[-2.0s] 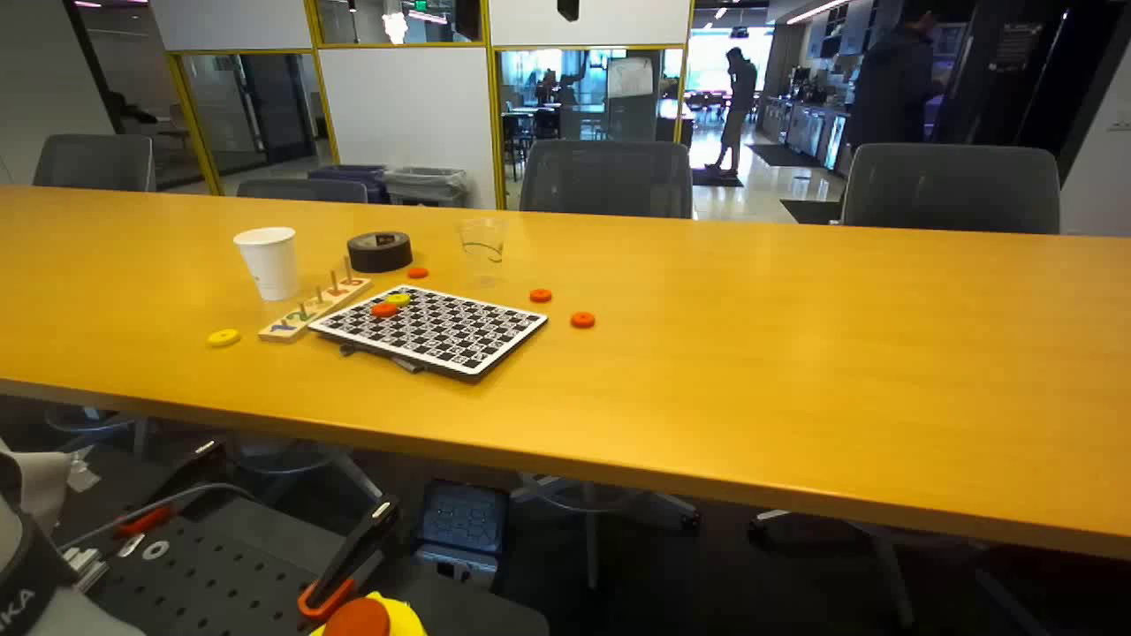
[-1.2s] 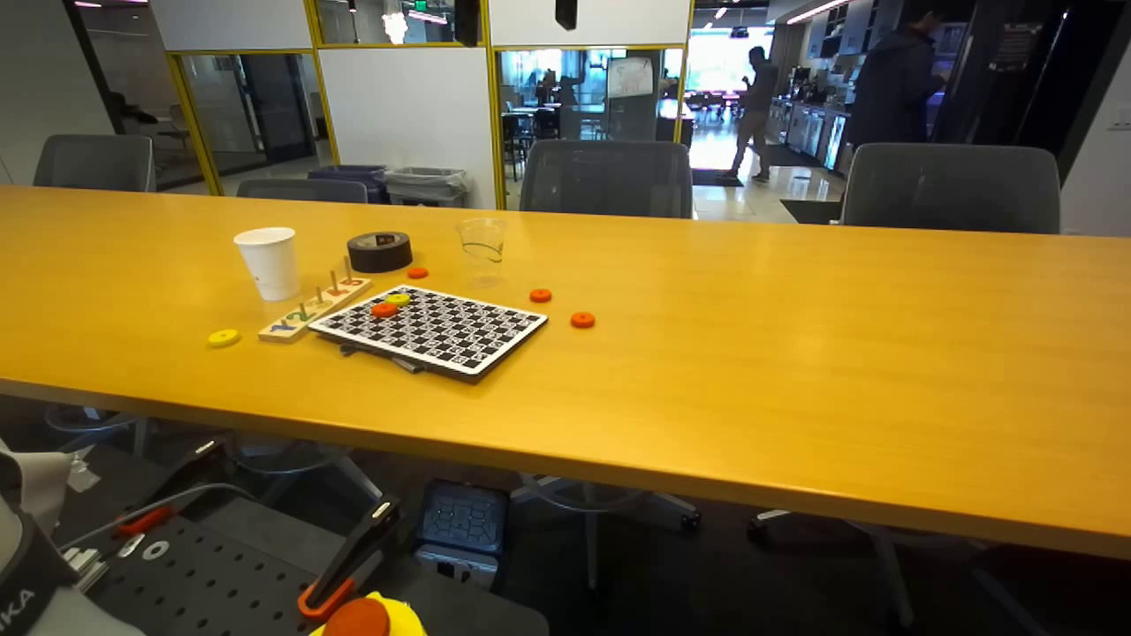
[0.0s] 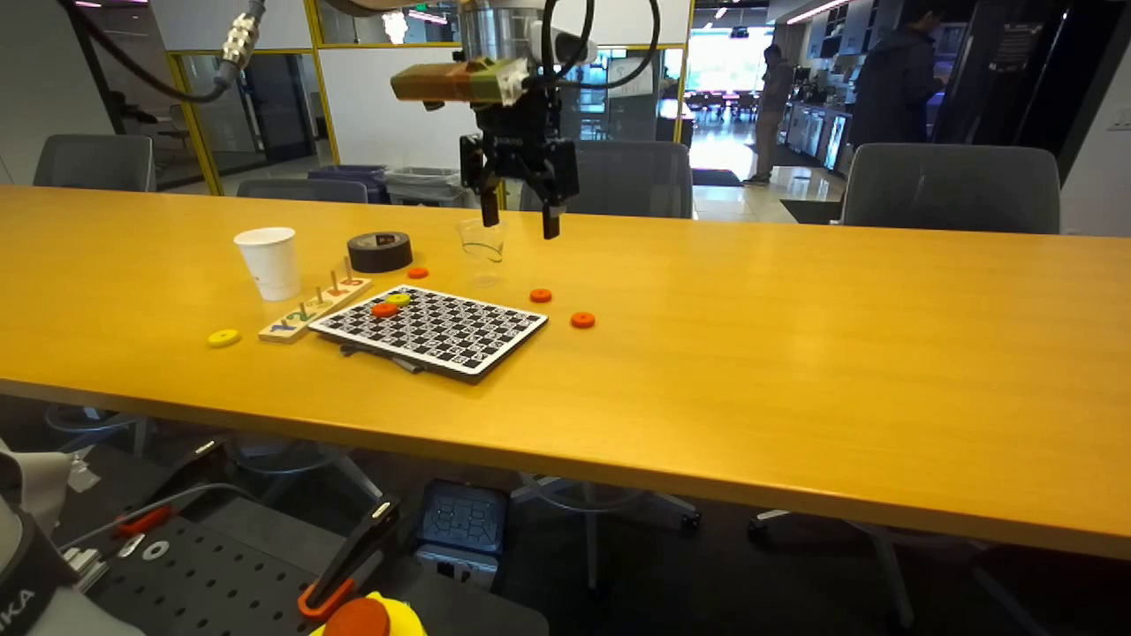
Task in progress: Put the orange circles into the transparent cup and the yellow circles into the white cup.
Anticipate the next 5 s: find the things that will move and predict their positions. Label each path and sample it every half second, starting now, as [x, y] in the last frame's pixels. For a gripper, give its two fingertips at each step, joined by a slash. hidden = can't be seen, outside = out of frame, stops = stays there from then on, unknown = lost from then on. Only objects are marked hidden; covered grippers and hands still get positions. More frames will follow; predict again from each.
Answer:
orange disc: [581, 320] [581, 320] [581, 320] [581, 320] [581, 320] [581, 320] [581, 320] [581, 320] [581, 320] [583, 319] [574, 284]
gripper: [549, 237]/[493, 226] [550, 272]/[508, 253] [565, 291]/[531, 269] [578, 313]/[548, 291] [594, 326]/[564, 303] [605, 327]/[576, 305] [606, 329]/[577, 306] [602, 330]/[574, 308] [599, 332]/[571, 310] [589, 329]/[577, 318] [580, 294]/[567, 286]

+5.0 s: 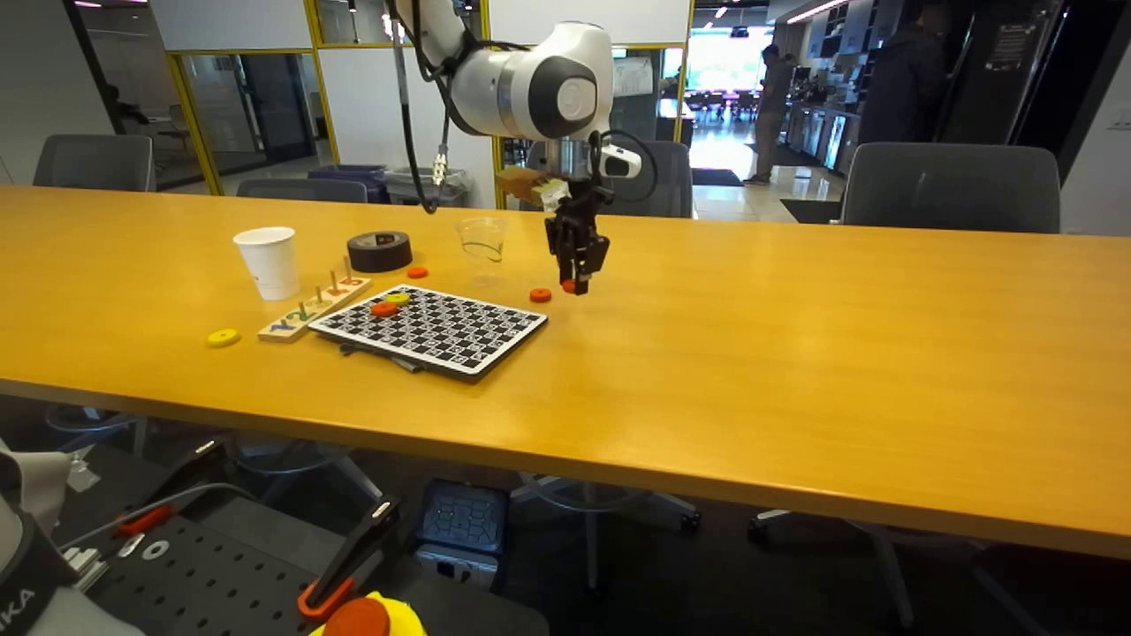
orange disc: [574, 284] [529, 242] [488, 205] [483, 210] [486, 231] [492, 265] [491, 279] stops
gripper: [580, 294]/[567, 286] [534, 225]/[518, 221] [498, 210]/[481, 206] [494, 215]/[476, 212] [489, 219]/[470, 215] [508, 210]/[468, 204] [550, 201]/[505, 199] [557, 225]/[508, 224] [560, 246]/[508, 248] [566, 276]/[515, 279] [566, 290]/[516, 292]

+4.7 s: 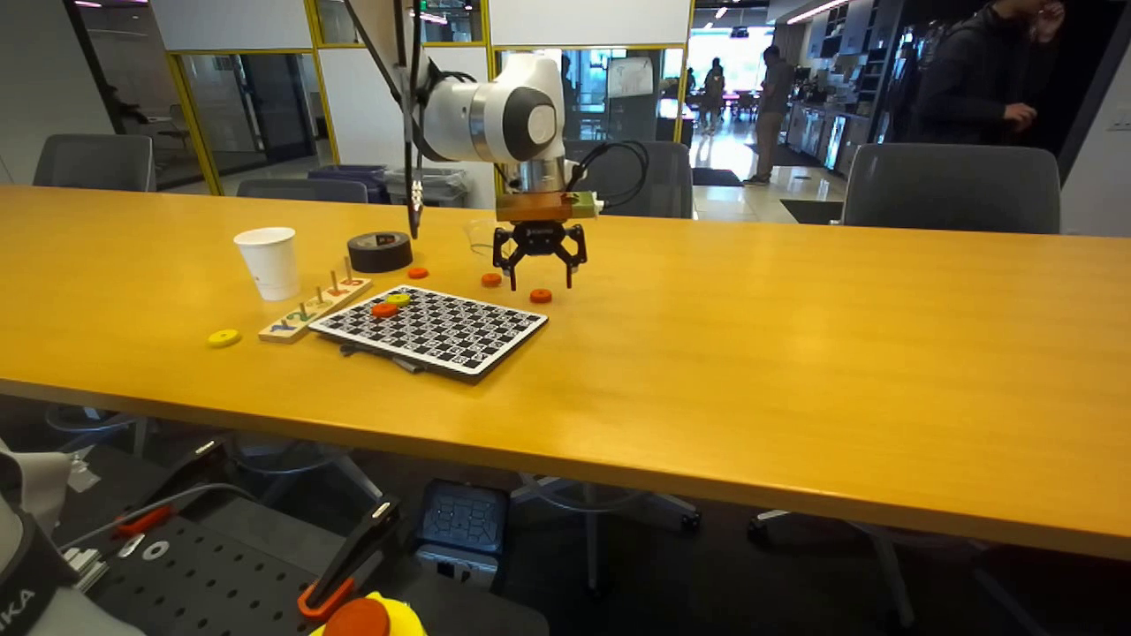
orange disc: [541, 295] [541, 295] [541, 295] [542, 295] [544, 289] [543, 234] [516, 194] [490, 196] [480, 208] [489, 253] [495, 276]
gripper: [567, 287]/[516, 289] [565, 289]/[516, 292] [566, 290]/[517, 292] [557, 297]/[528, 297] [554, 296]/[532, 296] [561, 237]/[539, 238] [529, 191]/[507, 193] [499, 198]/[476, 199] [491, 208]/[468, 209] [500, 211]/[457, 212] [497, 196]/[447, 201]

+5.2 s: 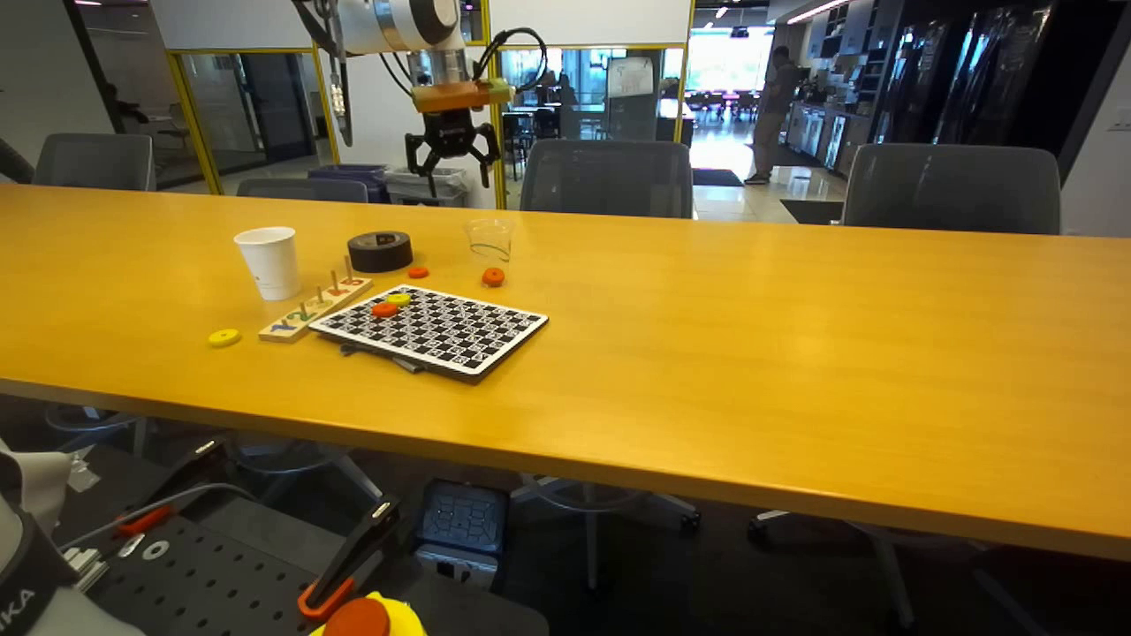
orange disc: [417, 272] [417, 272] [417, 272] [417, 272] [417, 272] [417, 272] [417, 272] [417, 272] [417, 272] [420, 272] [436, 244]
gripper: [484, 188]/[436, 197] [455, 196]/[413, 212] [433, 227]/[394, 245] [426, 242]/[390, 260] [428, 249]/[394, 267] [433, 253]/[400, 269] [436, 256]/[403, 272] [435, 259]/[402, 274] [430, 266]/[409, 276] [427, 268]/[413, 275] [444, 243]/[429, 249]

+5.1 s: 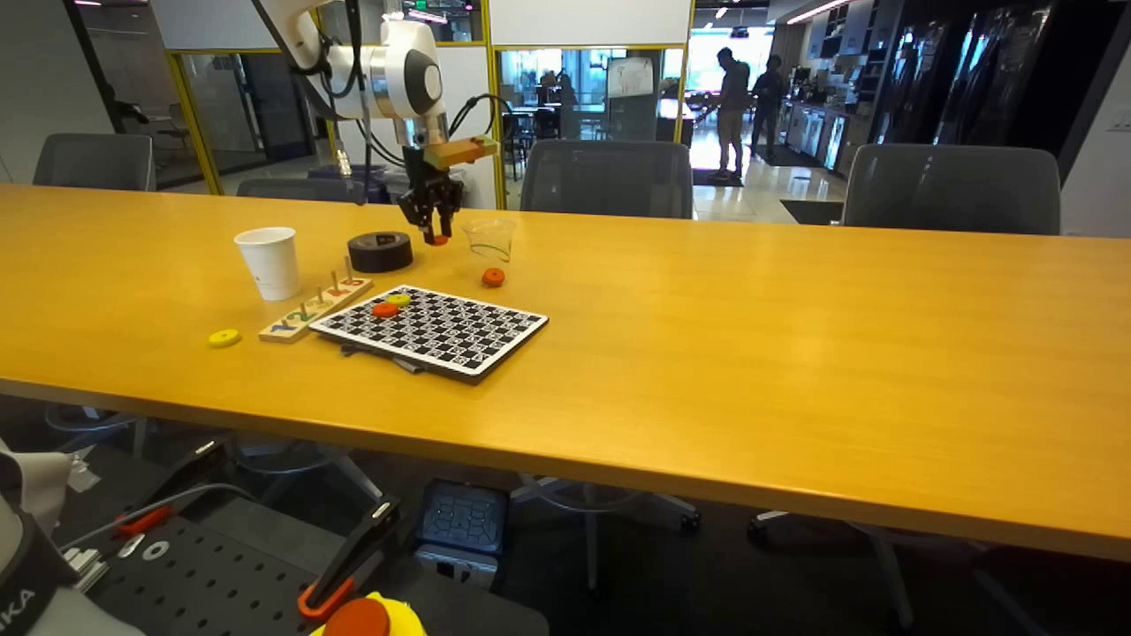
orange disc: [438, 240] [470, 189] [489, 189] [486, 197] [487, 225] [489, 255] [489, 269] stops
gripper: [447, 236]/[432, 242] [479, 184]/[463, 191] [497, 185]/[480, 191] [495, 195]/[478, 200] [498, 201]/[474, 208] [508, 194]/[466, 206] [504, 186]/[452, 195] [447, 215]/[388, 215] [412, 247]/[359, 244] [417, 268]/[366, 263] [416, 284]/[366, 279]

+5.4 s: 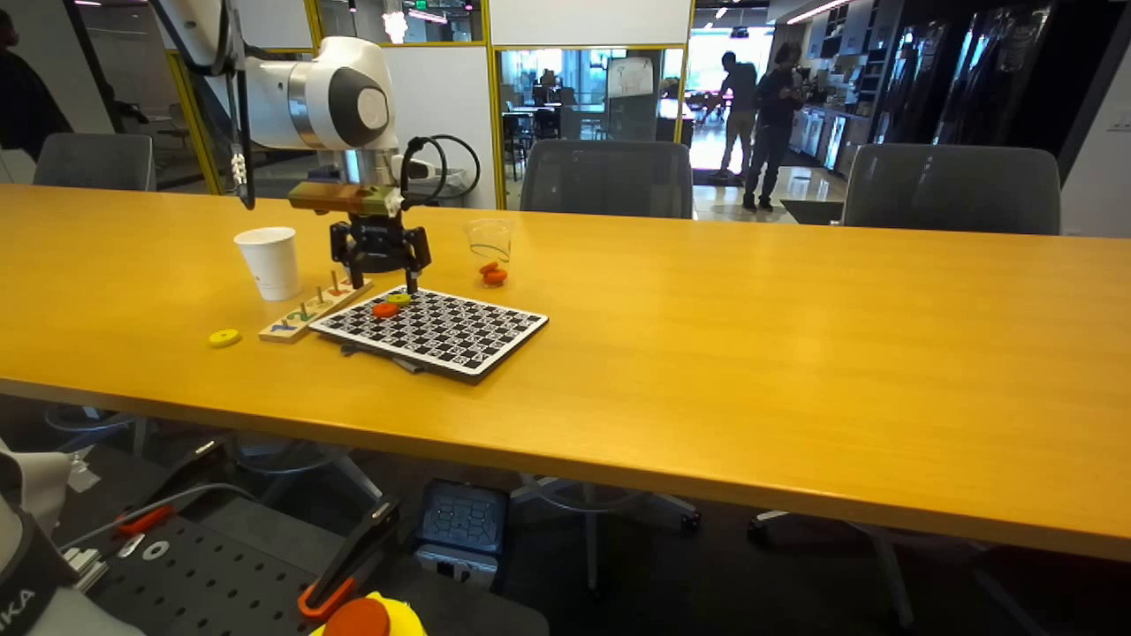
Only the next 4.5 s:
yellow disc: [398, 299] [398, 299] [398, 299] [394, 289] [388, 272] [382, 255] [342, 231] [314, 225] [289, 222] [265, 219]
gripper: [411, 292]/[361, 288] [414, 295]/[365, 290] [418, 297]/[370, 292] [412, 302]/[383, 299] [410, 300]/[389, 297] [397, 259]/[376, 260] [357, 231]/[334, 234] [312, 218]/[287, 222] [290, 218]/[265, 221] [281, 219]/[255, 223]

